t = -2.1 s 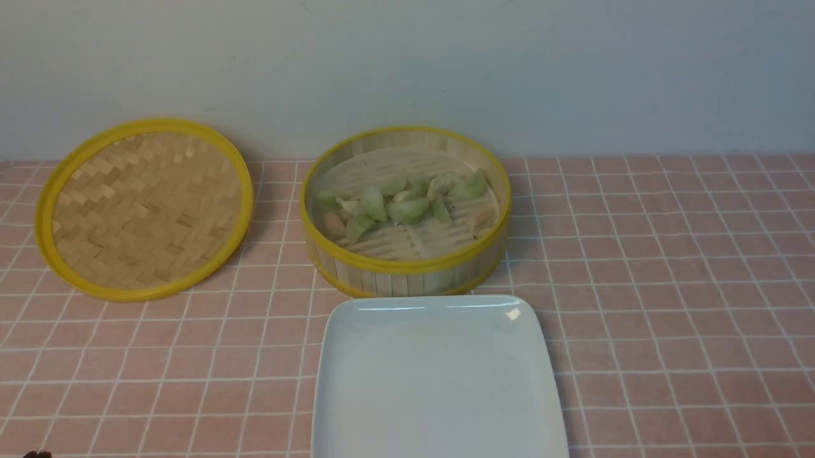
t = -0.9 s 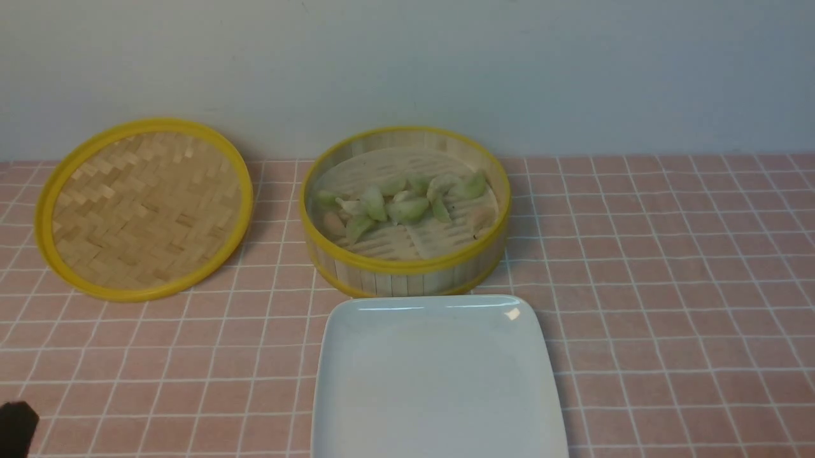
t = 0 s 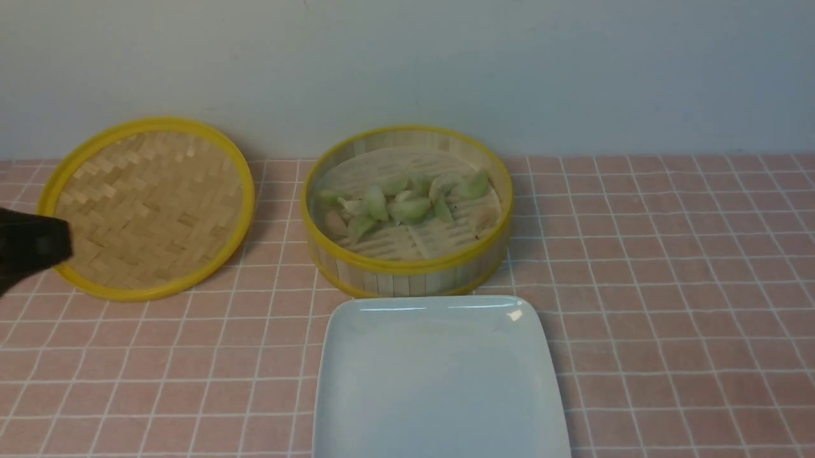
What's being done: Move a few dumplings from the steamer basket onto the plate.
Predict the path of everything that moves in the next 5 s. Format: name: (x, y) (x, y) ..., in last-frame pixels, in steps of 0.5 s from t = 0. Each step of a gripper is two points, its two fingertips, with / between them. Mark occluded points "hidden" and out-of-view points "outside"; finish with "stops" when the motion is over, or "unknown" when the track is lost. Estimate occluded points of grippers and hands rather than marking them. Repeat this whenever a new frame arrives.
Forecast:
green dumpling: (373, 202) (373, 202) (373, 202) (379, 215) (389, 235) hidden (396, 379) stops
pink dumpling: (483, 220) (483, 220) (483, 220) (483, 220) (483, 220) (483, 220) (483, 220) (483, 220) (483, 220) (457, 147) (453, 232)
robot's left gripper: (63, 240)/(63, 240) (286, 233)/(286, 233) (362, 165)/(374, 173) (371, 202)/(385, 210) (369, 194)/(378, 198) (402, 385)/(409, 390) (363, 270)/(367, 272) (264, 244)/(264, 244) (209, 224)/(209, 224) (202, 221)/(202, 221) (171, 210)/(171, 210)
robot's right gripper: outside outside outside outside outside (801, 252)/(801, 252) (589, 155)/(590, 155) (462, 199)/(481, 185) (460, 226)/(482, 211) (437, 151)/(460, 139) (434, 313)/(462, 297)

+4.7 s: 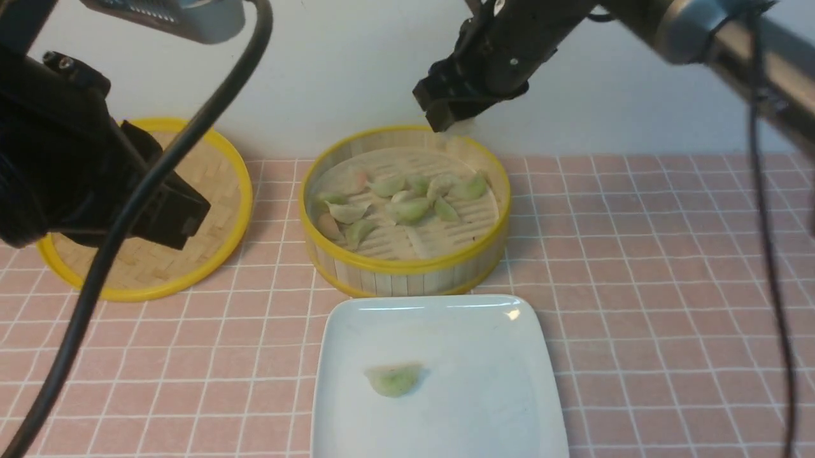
pink dumpling: (458, 125) (451, 286) (446, 393) stops
robot's left gripper: (192, 217)/(192, 217) (163, 207)/(163, 207) (127, 201)/(127, 201) (83, 172)/(83, 172) (106, 226)/(106, 226) (6, 386)/(6, 386) (35, 399)/(35, 399) outside stops
robot's right gripper: (435, 125)/(462, 115) (430, 354)/(459, 341) (433, 314)/(481, 293) outside outside outside outside outside outside outside outside

